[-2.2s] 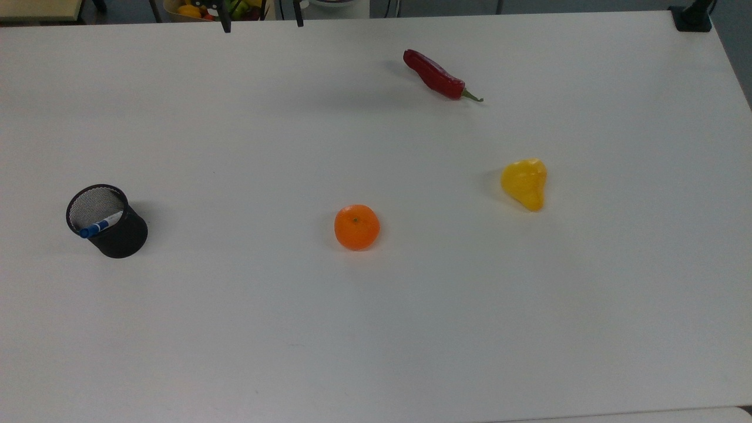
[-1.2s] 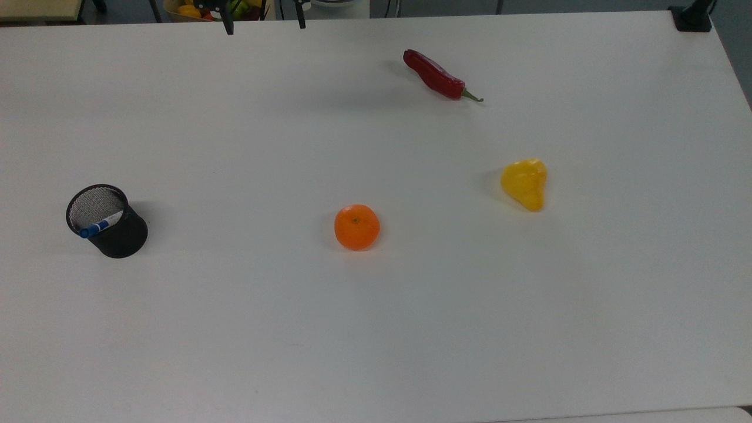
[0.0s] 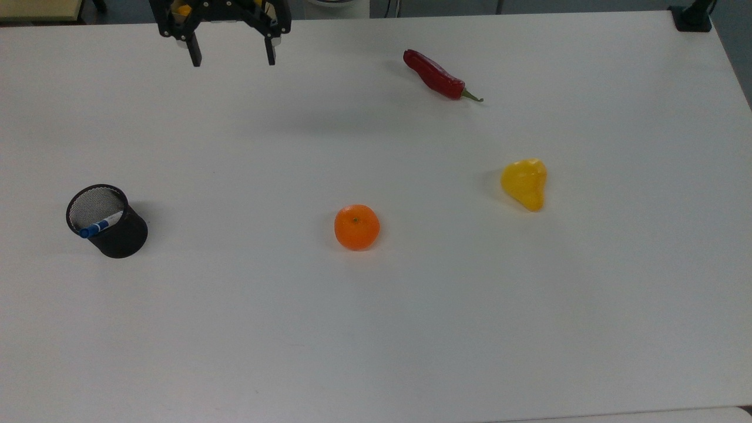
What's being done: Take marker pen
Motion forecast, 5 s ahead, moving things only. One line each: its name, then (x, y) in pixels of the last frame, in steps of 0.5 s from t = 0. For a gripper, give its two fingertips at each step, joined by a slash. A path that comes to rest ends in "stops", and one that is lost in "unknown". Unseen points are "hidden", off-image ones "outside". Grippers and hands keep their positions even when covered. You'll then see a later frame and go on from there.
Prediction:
blue and white marker pen: (103, 224) (103, 224) (103, 224) (103, 224) (103, 224) (103, 224) (103, 224) (103, 224) (85, 217) (57, 200) (39, 142)
gripper: (200, 64)/(268, 64) (134, 80)/(205, 87) (80, 108)/(149, 122) (58, 158)/(114, 173) (66, 202)/(107, 215) (69, 219)/(108, 232) (65, 225)/(103, 238) (71, 234)/(96, 243) (72, 237)/(83, 241) (25, 209)/(37, 214) outside

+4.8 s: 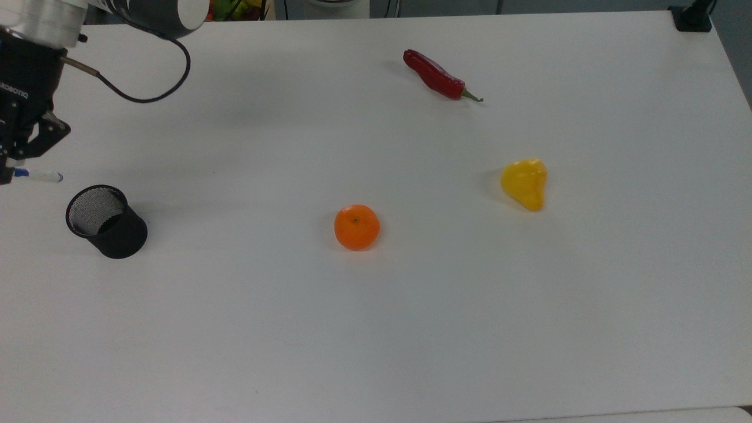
blue and white marker pen: (27, 174) (52, 105) (116, 60) (154, 61) (174, 78) (179, 98) (187, 103) (221, 113) (290, 125) (317, 129) (318, 135)
gripper: outside (0, 109)/(12, 114) (93, 78)/(105, 80) (148, 92)/(158, 92) (169, 110)/(179, 110) (175, 132)/(185, 132) (178, 134)/(188, 134) (219, 147)/(228, 147) (285, 159)/(294, 159) (314, 163)/(323, 162) (300, 164)/(337, 160)

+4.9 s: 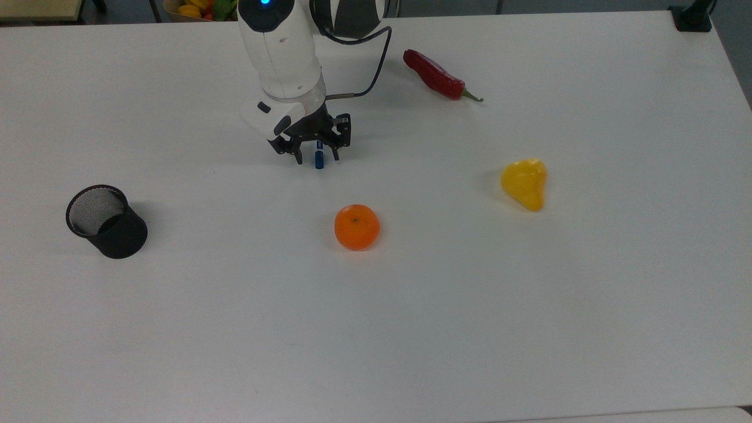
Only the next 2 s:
gripper: (302, 164)/(335, 161) (291, 155)/(340, 151) (267, 64)/(325, 64) outside outside

